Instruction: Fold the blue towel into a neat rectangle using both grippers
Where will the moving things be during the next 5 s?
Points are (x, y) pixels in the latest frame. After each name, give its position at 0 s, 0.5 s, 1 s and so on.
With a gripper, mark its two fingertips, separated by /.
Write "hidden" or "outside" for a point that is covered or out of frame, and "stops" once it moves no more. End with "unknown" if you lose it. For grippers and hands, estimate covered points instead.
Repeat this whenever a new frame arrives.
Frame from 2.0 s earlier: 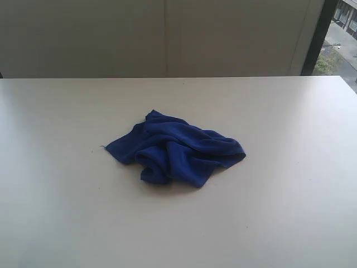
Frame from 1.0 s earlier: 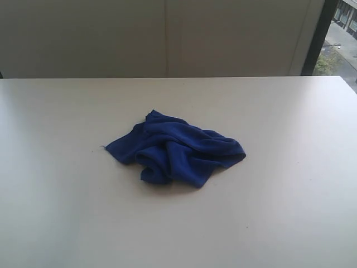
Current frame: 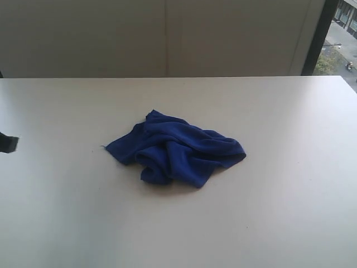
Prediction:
blue towel: (175, 149) (175, 149) (175, 149) (175, 149) (175, 149) (177, 149) (179, 149) (180, 150) (178, 148) (166, 126) (140, 103)
robot's left gripper: (2, 113)/(5, 114) (142, 93)/(143, 93) (153, 72)/(155, 72) (75, 102)/(77, 103) (144, 117)/(144, 122) (148, 106)/(147, 127) (156, 104)/(155, 125) (161, 106)/(160, 120) (161, 99)/(161, 101) (154, 36)/(155, 39) outside

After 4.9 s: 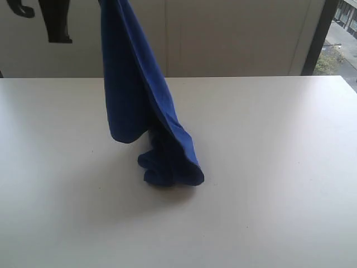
blue towel: (146, 101) (118, 109) (109, 124) (110, 124) (110, 124) (123, 127) (154, 134) (179, 148) (184, 172) (183, 172) (190, 165)
robot's left gripper: outside outside (51, 19)/(52, 23) (51, 18)/(52, 21) (51, 17)/(52, 21) (46, 18)/(47, 22) (43, 24)/(45, 27) (24, 72)/(24, 75) (27, 105)/(27, 108) (37, 113)/(39, 116) (74, 111)/(76, 113)
robot's right gripper: outside (206, 151)/(234, 129) (201, 202)/(208, 163) (180, 197)/(181, 167) (185, 184)/(187, 170) (189, 147)/(189, 147) (261, 57)/(261, 56) (329, 67)/(330, 66) outside (312, 101)/(312, 101) (280, 121)/(280, 120)

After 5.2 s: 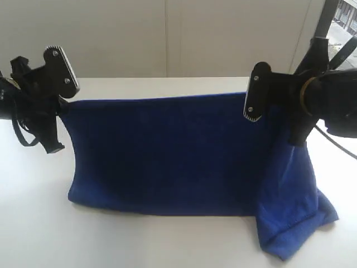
blue towel: (194, 161) (185, 139) (182, 190) (177, 227) (173, 223) (169, 218) (170, 210) (177, 202) (180, 200) (178, 199) (172, 200)
robot's left gripper: (68, 91)/(70, 94) (24, 64)/(26, 67) outside (21, 158)/(23, 161) (47, 125)/(49, 127) (57, 138)/(59, 140) (42, 116)/(65, 137) (22, 95)/(52, 115) (90, 175)/(95, 179) (86, 184)/(87, 186) (74, 184)/(75, 185)
robot's right gripper: (290, 94)/(290, 93) (331, 61)/(332, 60) outside (314, 153)/(314, 152) (266, 150)/(266, 149) (256, 153)/(256, 152) (256, 159)/(261, 133) (260, 116)/(278, 89) (254, 136)/(271, 111) (256, 139)/(275, 114) (338, 101)/(344, 97)

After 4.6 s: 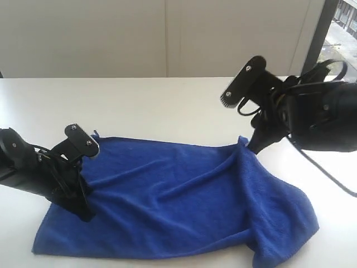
blue towel: (177, 199) (170, 201) (167, 201) (166, 201) (168, 200) (170, 197) (173, 195) (178, 193) (177, 194) (174, 197) (170, 200)
robot's left gripper: (84, 185)/(86, 186) (73, 186)/(75, 187) (104, 208)/(105, 210) (106, 212)/(107, 213) (102, 220)/(103, 221) (95, 224)/(96, 225) (95, 224)/(96, 225) (95, 224)/(96, 225) (95, 224)/(96, 225) (96, 222)/(97, 223) (105, 158)/(106, 159)
robot's right gripper: (263, 122)/(284, 97) (323, 120)/(325, 119) (299, 182)/(319, 173) (293, 207)/(310, 201) (299, 208)/(300, 207) (312, 191)/(312, 191) (347, 136)/(348, 136) (353, 138)/(354, 138) (337, 127)/(349, 110) (315, 131)/(316, 130) (316, 202)/(316, 202)

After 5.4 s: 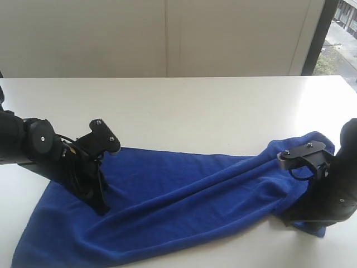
blue towel: (170, 200) (183, 201) (184, 201) (184, 201) (186, 202) (188, 205) (190, 209) stops
robot's left gripper: (108, 174)/(109, 176) (106, 169)/(108, 171) (106, 169)/(107, 171) (106, 169)/(107, 171) (106, 169)/(107, 171) (106, 169)/(107, 171) (106, 169)/(107, 171) (101, 144)/(102, 145) (126, 173)/(127, 174) (179, 136)/(181, 137) (193, 152)/(194, 153)
robot's right gripper: (310, 229)/(311, 228) outside outside (323, 222)/(323, 222) (327, 245)/(327, 245) outside outside outside (356, 165)/(356, 165) (354, 156)/(354, 156) (356, 162)/(356, 162)

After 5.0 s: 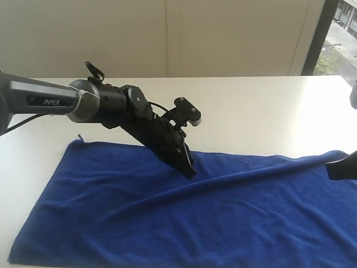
robot's left gripper: (193, 152)/(194, 153) (170, 145)/(172, 145) (198, 157)/(199, 158) (207, 189)/(208, 191) (204, 193)/(205, 195) stops
robot's right gripper: (356, 162)/(356, 162) outside (354, 138)/(354, 138) (348, 151)/(348, 151) (341, 154)/(341, 154) (316, 151)/(316, 151) (310, 141)/(310, 141) (313, 135)/(313, 135) (341, 150)/(341, 150) (313, 152)/(313, 152) (309, 147)/(315, 147)

